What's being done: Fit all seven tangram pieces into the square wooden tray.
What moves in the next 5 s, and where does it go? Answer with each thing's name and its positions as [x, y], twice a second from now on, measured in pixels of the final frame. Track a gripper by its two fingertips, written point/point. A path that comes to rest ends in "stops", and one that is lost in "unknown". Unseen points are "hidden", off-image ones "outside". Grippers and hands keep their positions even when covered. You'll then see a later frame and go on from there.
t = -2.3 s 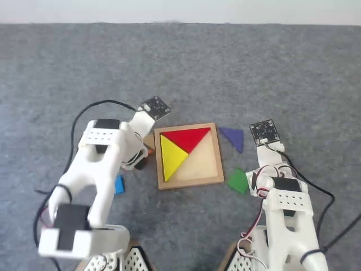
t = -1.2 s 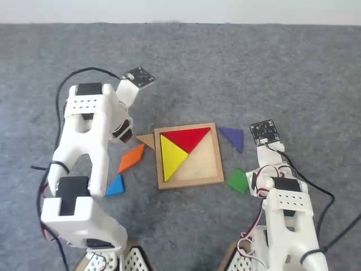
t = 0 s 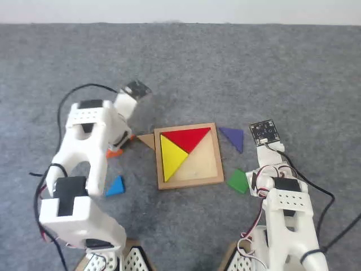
orange parallelogram: [119, 146] [118, 146] [119, 143] [126, 138] [170, 143] [197, 144] [201, 140] [206, 145] [216, 153] stops
square wooden tray: [189, 156] [189, 156] [189, 156] [189, 156] [189, 156] [189, 156] [189, 156] [192, 157] [196, 158] stops
large red triangle: [187, 138] [187, 138] [187, 138] [187, 138] [187, 138] [187, 138] [187, 138] [192, 139] [200, 140] stops
large yellow triangle: [172, 156] [172, 156] [172, 156] [172, 156] [172, 156] [172, 156] [172, 156] [175, 155] [181, 155] stops
left gripper: [115, 139]/[124, 148] [116, 140]/[124, 150] [119, 138]/[127, 148] [125, 133]/[133, 143] [170, 136]/[181, 143] [199, 136]/[211, 140] [202, 132]/[214, 136] [206, 136]/[219, 141] [211, 132]/[225, 138] [200, 95]/[219, 101] [153, 125]/[175, 129]

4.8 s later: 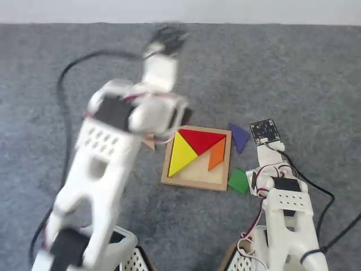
small tan triangle: [148, 141] [148, 141] [148, 141] [149, 141] [153, 139] hidden hidden hidden [191, 140] [189, 142] [188, 142]
left gripper: [167, 115]/[188, 121] [133, 140]/[156, 142] [137, 137]/[157, 137] [144, 137]/[158, 137] [156, 139]/[169, 144] [185, 159]/[192, 170] [186, 153]/[189, 165] [185, 142]/[195, 150] [182, 136]/[192, 137] [182, 139]/[192, 141] [182, 138]/[192, 141]

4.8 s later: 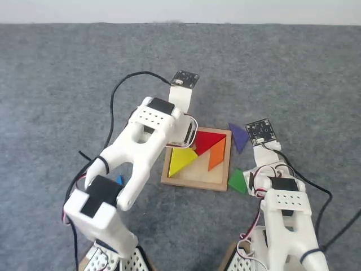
small tan triangle: [188, 142] [188, 141] [184, 141] [178, 140] [179, 140] [177, 137] [164, 135] [165, 135] [169, 141] [171, 144] [166, 146]
left gripper: [182, 141]/[192, 144] [182, 134]/[192, 138] [178, 137]/[188, 139] [174, 139]/[184, 143] [175, 135]/[186, 138] [171, 130]/[181, 133] [159, 127]/[169, 130] [158, 128]/[168, 132] [168, 135]/[180, 142] [173, 140]/[186, 149] [166, 141]/[179, 149]

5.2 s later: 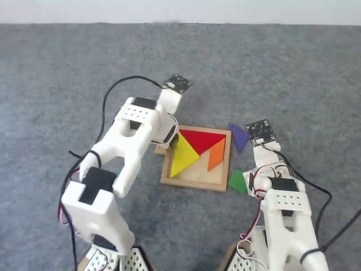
small tan triangle: [162, 148] [162, 148] hidden hidden hidden [160, 148] [161, 148] [161, 149] hidden [149, 147] [148, 147]
left gripper: [160, 141]/[174, 148] [158, 134]/[170, 141] [182, 158]/[195, 168] [168, 149]/[182, 158] [153, 141]/[169, 149] [149, 148]/[171, 153] [155, 145]/[171, 147] [157, 145]/[169, 152] [147, 141]/[158, 148] [143, 143]/[154, 151] [144, 142]/[155, 150]

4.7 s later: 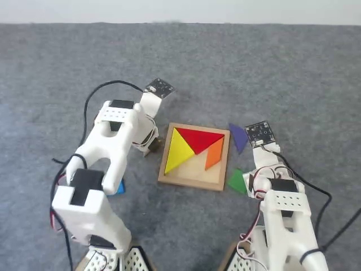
small tan triangle: [149, 147] [148, 147] [147, 148] [146, 148] [149, 149] [152, 152] hidden [198, 159] [200, 157] [197, 157] [197, 155]
left gripper: [144, 143]/[155, 151] [143, 142]/[155, 150] [143, 142]/[154, 149] [143, 142]/[154, 150] [145, 145]/[157, 153] [160, 148]/[171, 155] [187, 151]/[198, 159] [197, 153]/[209, 161] [199, 150]/[210, 158] [195, 148]/[206, 155] [191, 145]/[201, 152]

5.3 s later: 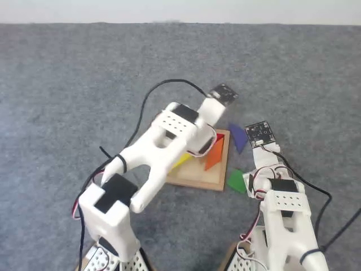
green square: [240, 181] [240, 181] [240, 181] [240, 181] [239, 181] [241, 189] [245, 204] [246, 207] [246, 207] hidden [247, 205]
left gripper: [193, 147]/[204, 155] [191, 145]/[205, 154] [164, 144]/[180, 150] [132, 143]/[149, 146] [115, 142]/[133, 142] [113, 141]/[130, 140] stops
right gripper: [256, 193]/[266, 191] [256, 193]/[266, 191] [255, 189]/[266, 188] [255, 185]/[265, 183] [243, 180]/[254, 181] [241, 175]/[252, 178] [252, 169]/[262, 175] [240, 195]/[253, 190] [235, 210]/[250, 200] [236, 209]/[251, 199] [238, 207]/[254, 198]

